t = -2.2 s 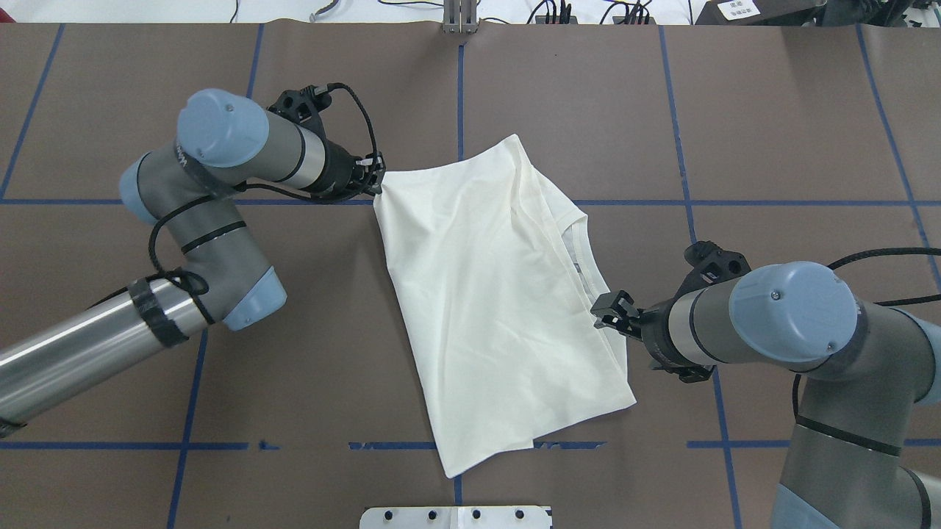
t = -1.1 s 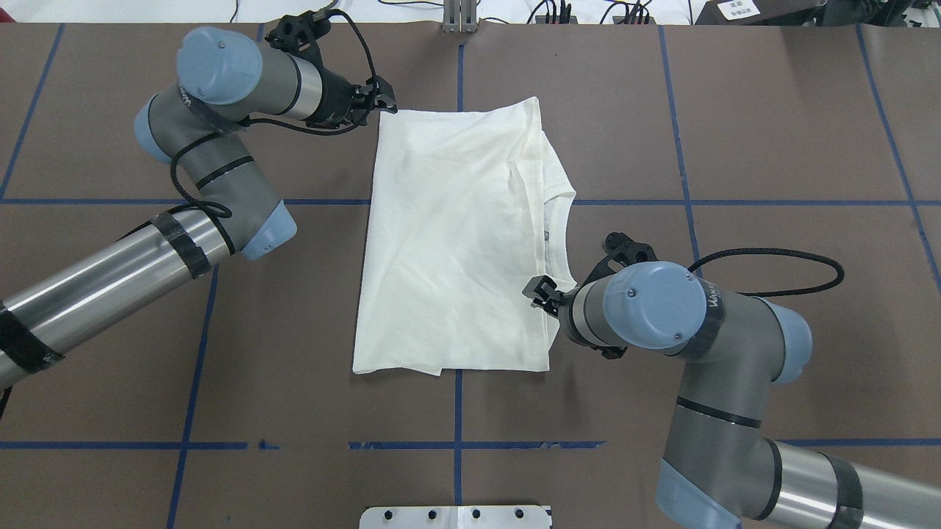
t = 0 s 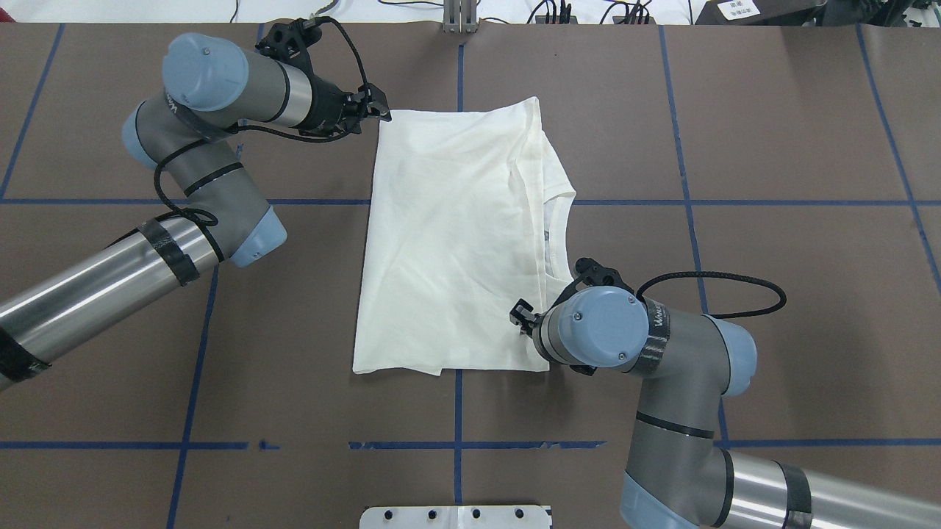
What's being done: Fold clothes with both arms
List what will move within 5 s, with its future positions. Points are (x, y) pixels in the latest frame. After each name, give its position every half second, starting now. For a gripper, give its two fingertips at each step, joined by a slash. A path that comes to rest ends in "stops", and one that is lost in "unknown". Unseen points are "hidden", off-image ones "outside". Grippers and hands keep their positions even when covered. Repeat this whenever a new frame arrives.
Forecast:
white t-shirt: (460, 242) (460, 242) (461, 243) (463, 246) (465, 248) (465, 248) (464, 251) (464, 255) (460, 277) (458, 296) (456, 255)
robot's left gripper: (361, 128)/(389, 116) (358, 130)/(386, 118) (351, 175)/(378, 161) (367, 296)/(396, 278) (358, 357)/(388, 338) (347, 368)/(378, 349) (350, 368)/(374, 353) (361, 363)/(362, 363) (368, 389)/(368, 388) (380, 387)/(380, 387) (365, 271)/(365, 270)
robot's right gripper: (526, 328)/(558, 353) (537, 338)/(539, 340) (533, 335)/(535, 336) (535, 342)/(537, 344) (536, 343)/(538, 345) (536, 343)/(538, 345) (536, 343)/(538, 345) (536, 343)/(539, 345) (537, 354)/(539, 356) (549, 355)/(551, 357) (537, 254)/(539, 256)

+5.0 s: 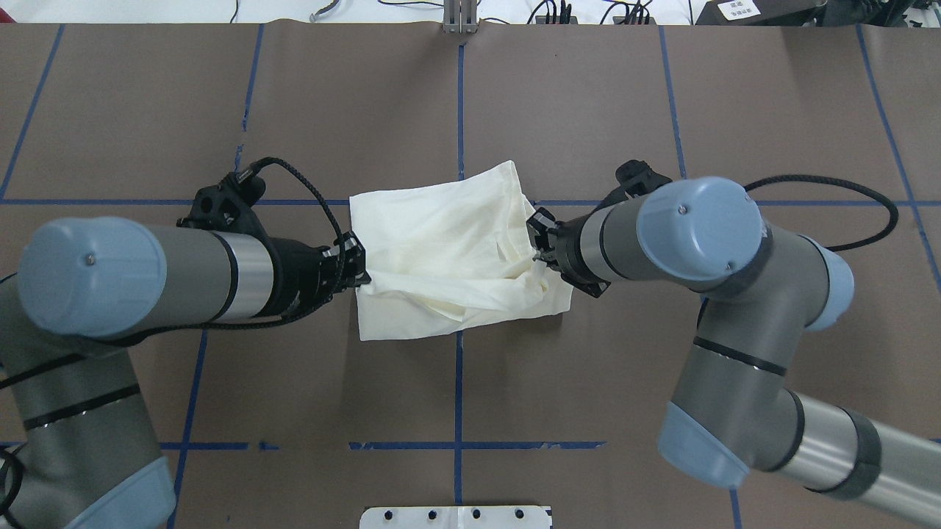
robot's left gripper: (366, 278)/(366, 277) (358, 226)/(358, 226) (355, 225)/(356, 225) (354, 228)/(355, 228) (356, 221)/(357, 220) (331, 182)/(347, 173) (332, 154)/(350, 144) (352, 180)/(372, 169) (352, 198)/(375, 187) (365, 237)/(388, 228) (357, 283)/(381, 275)
robot's right gripper: (538, 260)/(540, 262) (517, 213)/(519, 215) (512, 205)/(513, 207) (506, 203)/(508, 205) (506, 197)/(509, 200) (507, 156)/(531, 181) (497, 137)/(531, 172) (479, 172)/(512, 204) (479, 178)/(514, 213) (494, 194)/(505, 205) (502, 196)/(504, 197)

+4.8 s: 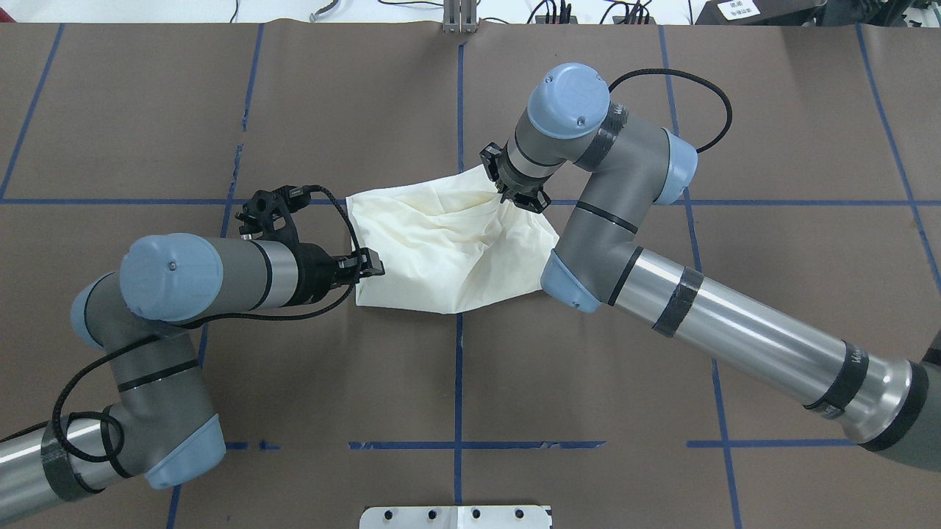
robot's left gripper: (359, 272)/(383, 265) (358, 287)/(381, 281) (355, 277)/(384, 274) (358, 284)/(387, 282) (366, 271)/(391, 271) (377, 272)/(378, 272) (372, 304)/(373, 304) (378, 326)/(379, 326) (350, 308)/(376, 309) (347, 254)/(365, 252) (357, 240)/(370, 237)
robot's right gripper: (501, 197)/(503, 199) (502, 195)/(504, 196) (502, 195)/(504, 196) (502, 194)/(504, 196) (502, 194)/(504, 195) (507, 190)/(508, 192) (513, 184)/(515, 186) (506, 180)/(508, 182) (497, 175)/(498, 177) stops

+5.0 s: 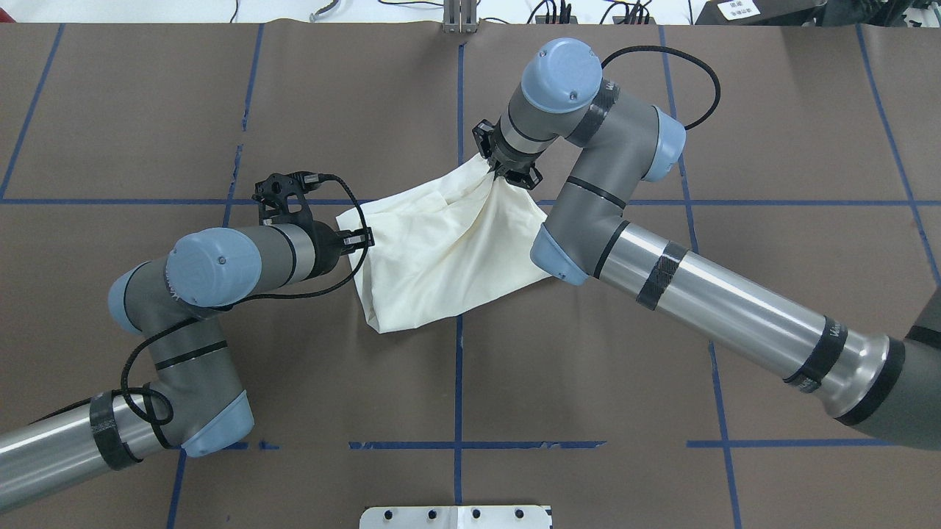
robot's left gripper: (357, 241)/(370, 238) (359, 238)/(373, 235) (362, 224)/(376, 220) (365, 222)/(374, 220) (359, 208)/(360, 208) (343, 207)/(343, 207) (331, 213)/(332, 213) (324, 215)/(325, 214) (287, 186)/(309, 180) (136, 146)/(182, 156) outside/(22, 121)
robot's right gripper: (493, 174)/(495, 176) (494, 175)/(495, 176) (494, 175)/(495, 176) (494, 174)/(496, 176) (494, 174)/(495, 176) (484, 168)/(487, 171) (467, 155)/(482, 169) (454, 135)/(490, 171) (495, 115)/(533, 153) (636, 104)/(681, 131) (792, 130)/(848, 135)

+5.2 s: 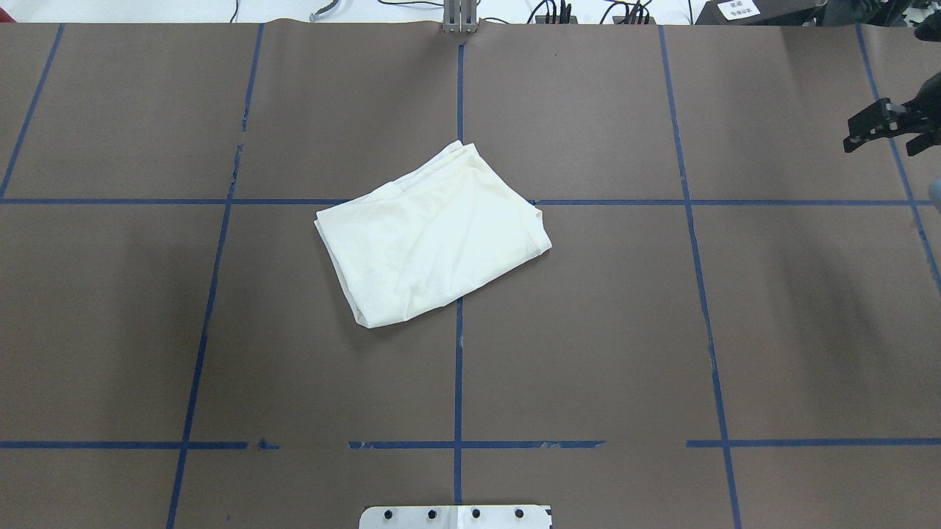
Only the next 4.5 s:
robot's right gripper: (849, 149)/(907, 152) (885, 179)/outside (884, 185)/outside (883, 186)/(940, 192) (880, 186)/(936, 192) (879, 184)/(935, 190) stops

